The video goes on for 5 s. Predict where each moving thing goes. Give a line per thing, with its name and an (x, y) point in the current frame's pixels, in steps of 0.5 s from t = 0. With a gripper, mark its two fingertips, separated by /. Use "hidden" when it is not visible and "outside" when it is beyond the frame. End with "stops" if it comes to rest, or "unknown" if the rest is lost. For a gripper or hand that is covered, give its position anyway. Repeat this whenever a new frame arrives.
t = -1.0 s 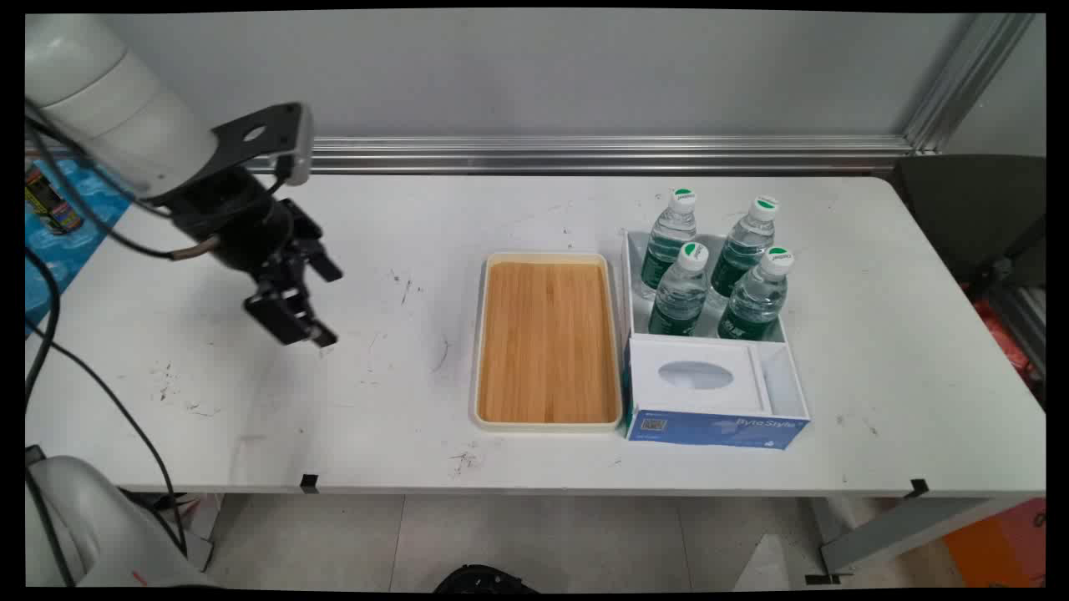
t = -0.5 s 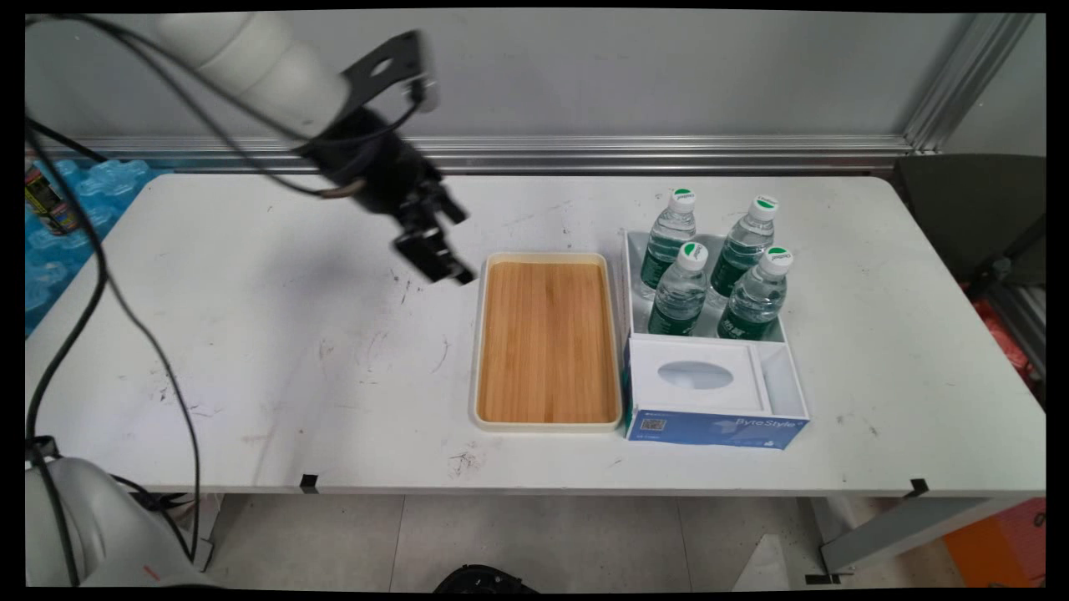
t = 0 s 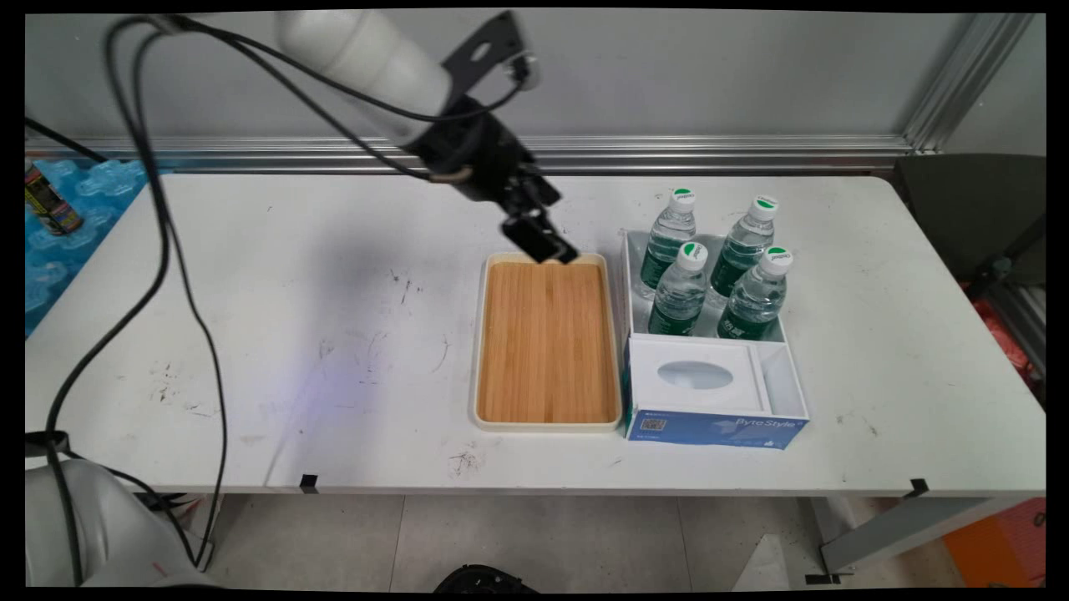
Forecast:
water bottle with green label: (678, 299) (678, 299) (678, 299) (677, 298) (677, 297) (677, 299) (682, 291) (689, 273) (663, 259) (593, 262) (550, 288)
black robot gripper: (573, 257)/(556, 197) (647, 263)/(627, 205) (687, 280)/(663, 224) (696, 289)/(672, 234) (705, 297)/(681, 245) (708, 303)/(689, 260) (712, 293)/(695, 257) (719, 270)/(703, 235) (697, 259)/(680, 225) (624, 263)/(611, 229) (579, 290)/(570, 252)

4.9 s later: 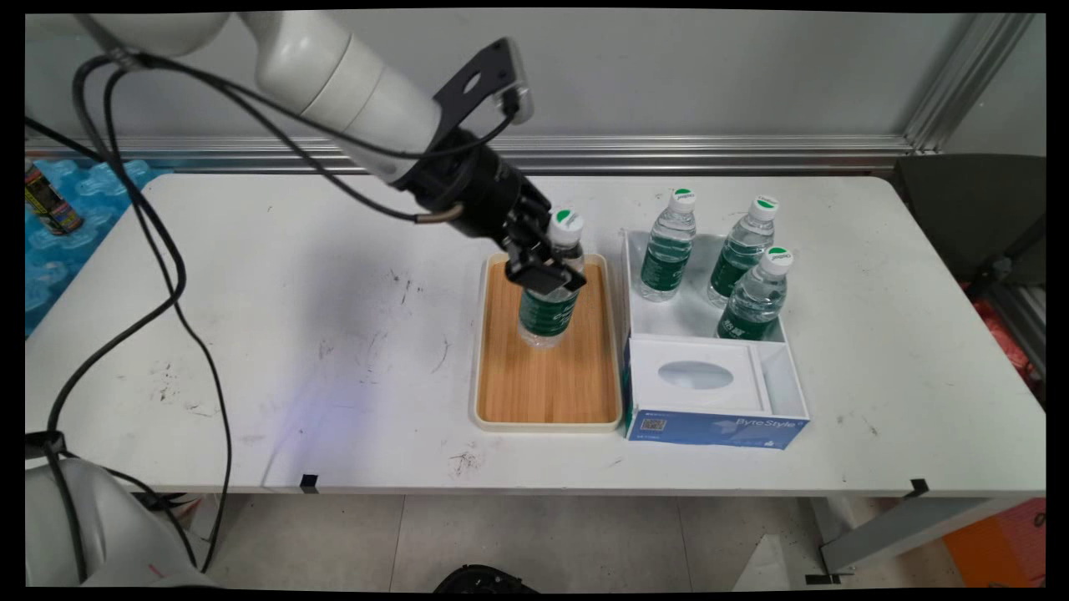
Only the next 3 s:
water bottle with green label: (551, 282) (547, 303) (561, 312) (577, 313) (592, 314) (600, 316) (604, 318)
black robot gripper: (581, 284)/(571, 247) (575, 305)/(567, 266) (588, 314)/(578, 277) (603, 315)/(592, 278) (617, 317)/(606, 279) (625, 320)/(614, 281) (630, 323)/(618, 286)

